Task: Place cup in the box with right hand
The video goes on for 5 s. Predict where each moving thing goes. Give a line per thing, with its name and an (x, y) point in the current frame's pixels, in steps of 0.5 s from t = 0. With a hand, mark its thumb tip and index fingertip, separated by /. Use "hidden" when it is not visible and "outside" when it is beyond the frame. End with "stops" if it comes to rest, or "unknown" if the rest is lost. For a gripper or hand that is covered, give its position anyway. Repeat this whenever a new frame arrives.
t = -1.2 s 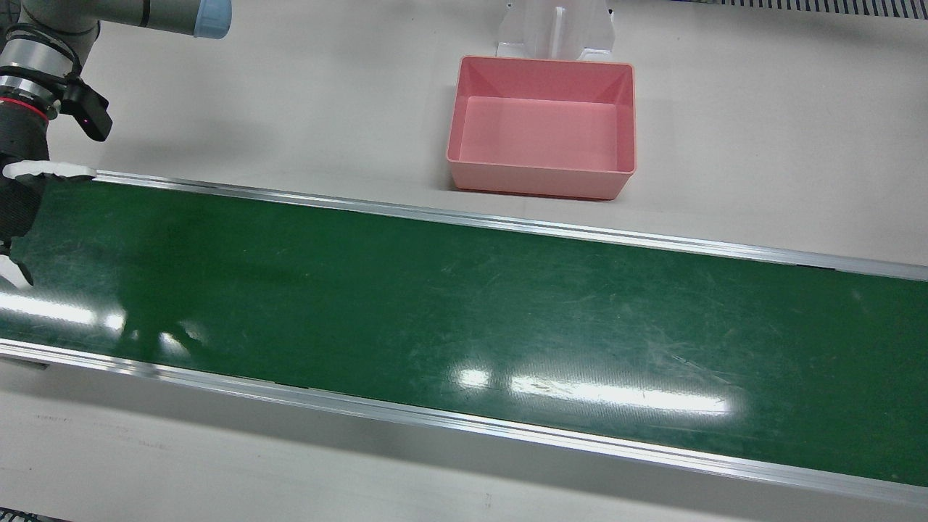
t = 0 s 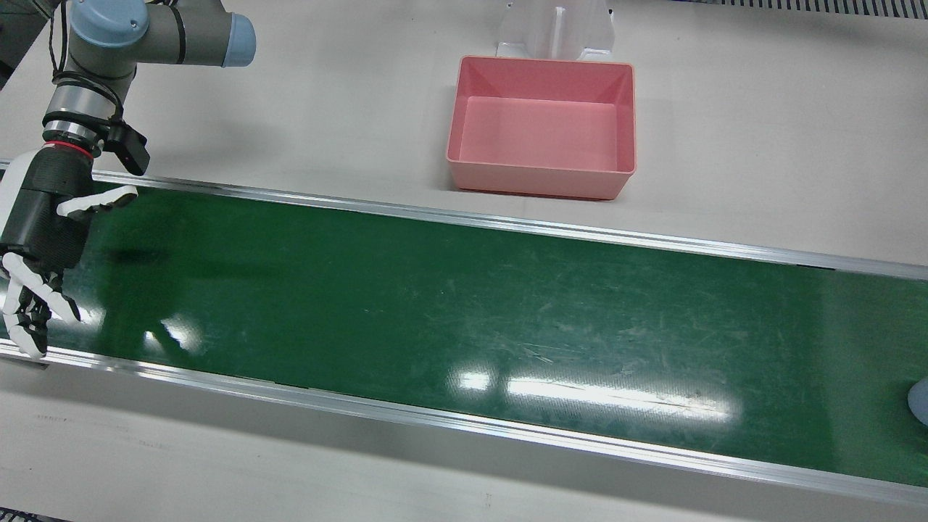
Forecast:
blue plastic cup: (927, 394) (907, 382) (840, 372) (752, 359) (631, 341) (510, 323) (410, 310) (330, 298) (257, 288) (196, 278) (135, 268)
five-fingered robot hand: (136, 191)/(77, 319) (136, 218)/(78, 334) (132, 220)/(74, 335) (135, 225)/(77, 337) (151, 234)/(94, 340) (167, 242)/(110, 342) (176, 225)/(118, 341) (183, 220)/(131, 336) (184, 222)/(135, 329) (175, 232)/(126, 318) (166, 243)/(116, 307)

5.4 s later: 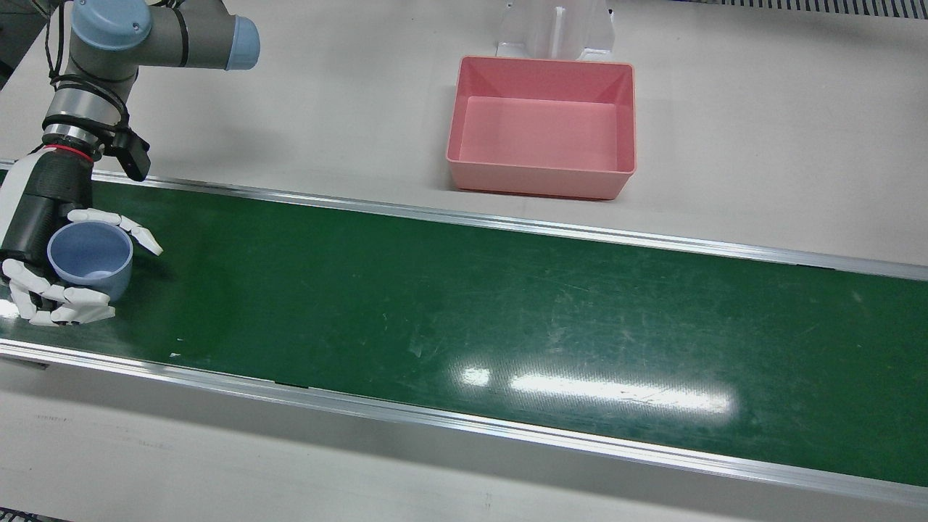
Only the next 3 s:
blue plastic cup: (91, 261) (228, 151) (360, 51) (436, 41) (513, 31) (527, 94) (538, 158)
five-fingered robot hand: (160, 251)/(109, 299) (266, 140)/(259, 179) (370, 40)/(402, 69) (450, 29)/(477, 50) (530, 18)/(552, 31) (472, 13)/(491, 81) (410, 9)/(426, 132)

